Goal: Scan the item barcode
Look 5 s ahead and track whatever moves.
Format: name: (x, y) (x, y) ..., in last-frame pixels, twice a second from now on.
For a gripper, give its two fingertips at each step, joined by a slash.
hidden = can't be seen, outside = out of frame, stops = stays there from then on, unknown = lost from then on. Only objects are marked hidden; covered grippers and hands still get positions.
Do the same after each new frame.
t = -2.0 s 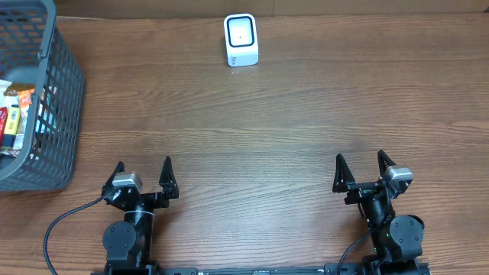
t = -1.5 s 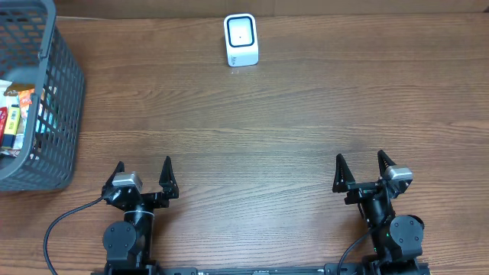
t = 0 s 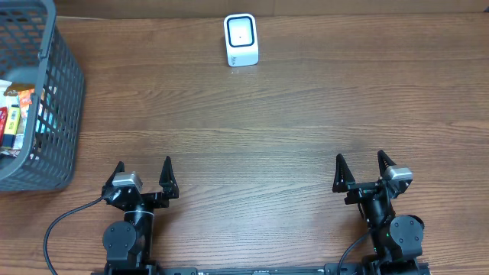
robot's left gripper: (125, 164)/(164, 159) (125, 164)/(164, 159) (121, 161)/(160, 155) (80, 158)/(131, 153) (37, 211)/(107, 200) outside outside outside outside outside outside

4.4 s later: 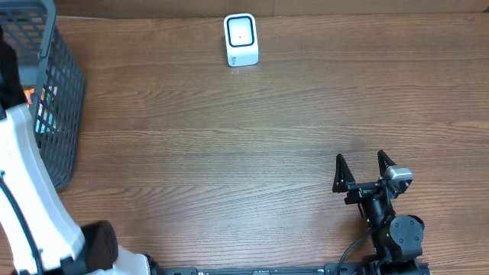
teal wipes pack: (40, 119) (40, 119) (40, 119) (40, 119) (40, 119) (40, 119) hidden hidden hidden (7, 60) (5, 32)
jar with green lid: hidden hidden hidden hidden hidden hidden hidden hidden hidden (28, 65) (28, 26)
robot's left gripper: outside outside outside/(8, 73) outside/(27, 91) (9, 123)/(51, 114) (20, 120)/(58, 109) (35, 129)/(71, 118) (49, 119)/(60, 116) (41, 115)/(54, 110) outside outside

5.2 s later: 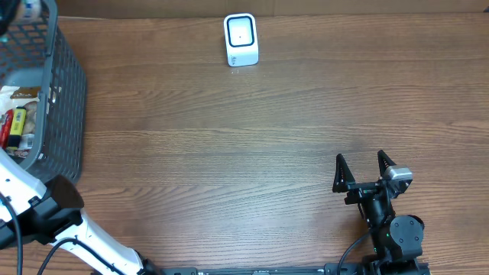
small orange packet: hidden hidden hidden (320, 86) (338, 119) (345, 134) (344, 137) (343, 139) (343, 137) (344, 136) (345, 133)
teal wipes pack: (4, 19) (101, 12) (212, 47) (309, 103) (326, 128) (332, 139) (331, 143) stops
jar with green lid: (28, 8) (131, 7) (227, 52) (306, 121) (316, 143) (320, 152) stops
robot's left gripper: outside/(13, 0) outside (236, 34)/(251, 39) (304, 110)/(314, 118) (324, 138)/(330, 149) (324, 138)/(330, 149) (323, 141)/(329, 152) (317, 138)/(329, 162) (325, 122)/(339, 154) (331, 127)/(339, 143) (333, 129)/(338, 138)

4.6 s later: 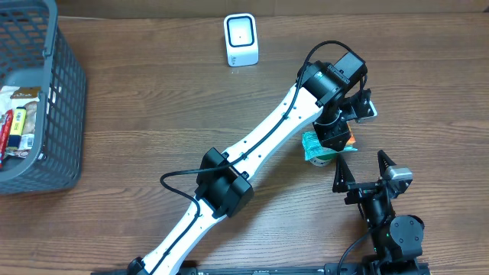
small orange packet: (344, 136) (346, 132) (314, 109) (277, 119) (266, 134) stops
teal wipes pack: (329, 142) (329, 142) (329, 141) (329, 141) (329, 141) (329, 141) (329, 141) (329, 141) (329, 141) (329, 141) (329, 129)
robot's left gripper: (331, 127)/(338, 143) (335, 127)/(339, 136) (309, 99)/(315, 105) (268, 100)/(276, 103) (270, 122)/(280, 124) (281, 105)/(300, 113) (306, 122)/(324, 137) (305, 122)/(323, 137) (310, 130)/(324, 142) (315, 139)/(317, 141) (320, 128)/(320, 128)

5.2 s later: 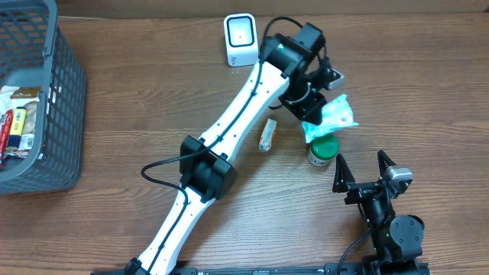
teal wipes pack: (329, 119) (312, 115) (303, 128) (296, 149) stops
robot's left gripper: (315, 118)/(315, 118) (296, 108)/(296, 109) (294, 130)/(294, 131) (290, 135)/(294, 137) (288, 130)/(295, 133) (253, 107)/(264, 109) (146, 25)/(162, 23) outside outside outside/(35, 117) (4, 139)/(42, 127)

